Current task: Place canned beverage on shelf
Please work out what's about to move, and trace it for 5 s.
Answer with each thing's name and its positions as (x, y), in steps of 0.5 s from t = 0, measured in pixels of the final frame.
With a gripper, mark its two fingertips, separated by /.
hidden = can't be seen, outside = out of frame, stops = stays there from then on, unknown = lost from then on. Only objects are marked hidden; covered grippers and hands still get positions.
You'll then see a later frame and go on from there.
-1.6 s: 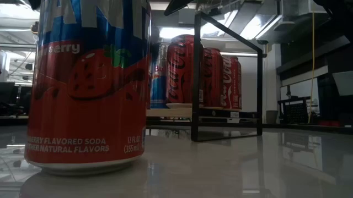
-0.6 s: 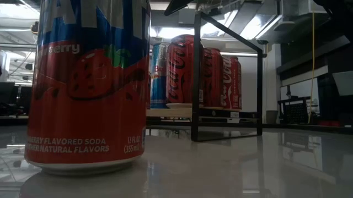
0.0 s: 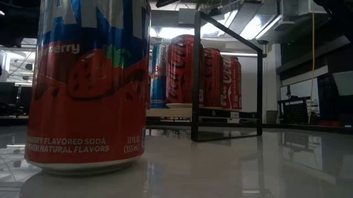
robot's left gripper: (121, 35)/(122, 25) (132, 50)/(135, 41) (143, 59)/(150, 53) (140, 65)/(147, 61) (138, 73)/(146, 69) (139, 76)/(148, 71) (140, 77)/(149, 70) (139, 78)/(149, 69) (139, 76)/(150, 69) (140, 67)/(150, 59) (140, 66)/(150, 59)
robot's right gripper: (159, 1)/(157, 6) outside/(155, 2) outside/(155, 2) outside/(155, 2) outside/(155, 2) outside/(155, 2) outside/(155, 2) outside/(155, 2) outside/(154, 1) outside/(153, 6) (153, 4)/(149, 16)

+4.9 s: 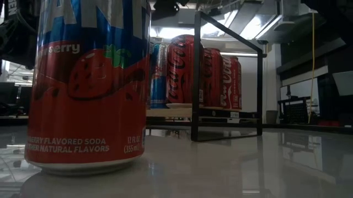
robot's left gripper: (140, 66)/(150, 58) (140, 64)/(150, 56) (136, 55)/(147, 49) (138, 54)/(147, 47) (138, 55)/(147, 48) (133, 55)/(143, 48) (127, 52)/(139, 47) (115, 29)/(125, 17) (107, 21)/(113, 6) (98, 12)/outside (81, 13)/outside
robot's right gripper: (154, 6)/(151, 17) (147, 8)/(143, 20) (145, 28)/(143, 36) (146, 37)/(143, 44) (151, 44)/(149, 48) (153, 46)/(151, 49) (153, 45)/(152, 48) (154, 39)/(152, 42) outside/(148, 5) outside outside

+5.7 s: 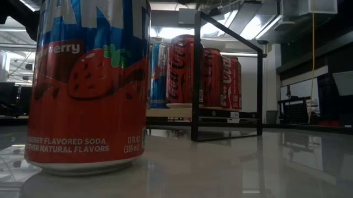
red and blue strawberry Fanta can: (89, 77) (89, 77) (89, 77) (70, 77) (51, 78) (47, 78) stops
robot's left gripper: (81, 14)/outside (81, 16)/outside (81, 19)/outside (81, 19)/outside (68, 17)/outside outside outside outside outside outside (83, 25)/outside
robot's right gripper: outside outside outside/(158, 43) outside/(101, 43) outside/(92, 41) outside/(160, 45) (229, 11)/(191, 19) (235, 6)/(199, 14) (227, 7)/(193, 18) (223, 9)/(189, 18) (221, 9)/(188, 19)

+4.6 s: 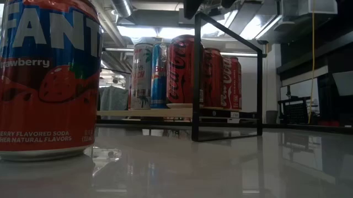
red and blue strawberry Fanta can: (47, 78) (47, 76) (46, 77) (46, 78) (46, 78) (45, 78) (45, 78) (47, 78) (43, 67) (63, 28) (79, 17)
robot's left gripper: (78, 2)/outside (83, 25)/outside (80, 12)/outside (73, 14)/outside (73, 17)/outside (71, 26)/outside (76, 65)/(30, 33) (86, 68)/(47, 37) (81, 63)/(43, 41) (91, 18)/outside outside
robot's right gripper: (222, 9)/(188, 18) (221, 9)/(188, 19) (221, 10)/(188, 19) (221, 9)/(188, 19) (221, 9)/(188, 19) (221, 9)/(188, 19) (217, 8)/(185, 17) (215, 7)/(183, 17) (206, 2)/(176, 13) outside/(172, 10) outside/(168, 9)

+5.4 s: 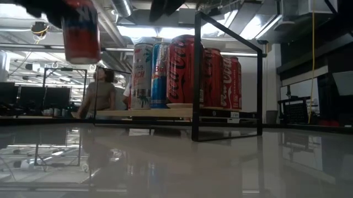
red and blue strawberry Fanta can: (81, 30) (98, 53) (110, 69) (117, 82) (118, 87) stops
robot's left gripper: (90, 26)/(80, 17) (101, 49)/(100, 45) (110, 67)/(111, 63) (117, 82)/(119, 79) (120, 83)/(123, 80) (118, 83)/(123, 81) (118, 70)/(123, 66) (115, 57)/(120, 50) (104, 71)/(107, 62) (101, 74)/(103, 68) (100, 86)/(103, 81)
robot's right gripper: (166, 13)/(153, 20) (145, 20)/(140, 29) (142, 10)/(134, 15) (143, 12)/(135, 16) (144, 13)/(135, 16) (144, 13)/(135, 16) (144, 18)/(137, 19) (127, 15)/(129, 16) (125, 20)/(130, 24) (116, 37)/(124, 38) (119, 56)/(127, 54)

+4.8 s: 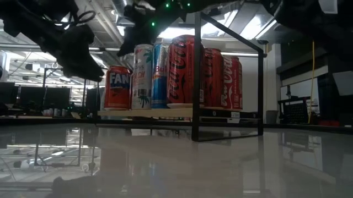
robot's left gripper: (101, 81)/(103, 76) (100, 88)/(103, 84) (100, 88)/(103, 84) (101, 87)/(104, 83) (101, 87)/(104, 83) (101, 87)/(104, 83) (99, 85)/(104, 83) (97, 87)/(102, 84) (100, 87)/(105, 84) (97, 84)/(103, 83) (97, 86)/(102, 83)
robot's right gripper: (118, 52)/(126, 50) (119, 57)/(128, 54) (118, 47)/(128, 46) (125, 58)/(133, 57) (119, 48)/(127, 55) (119, 41)/(125, 54) (121, 45)/(127, 57) stops

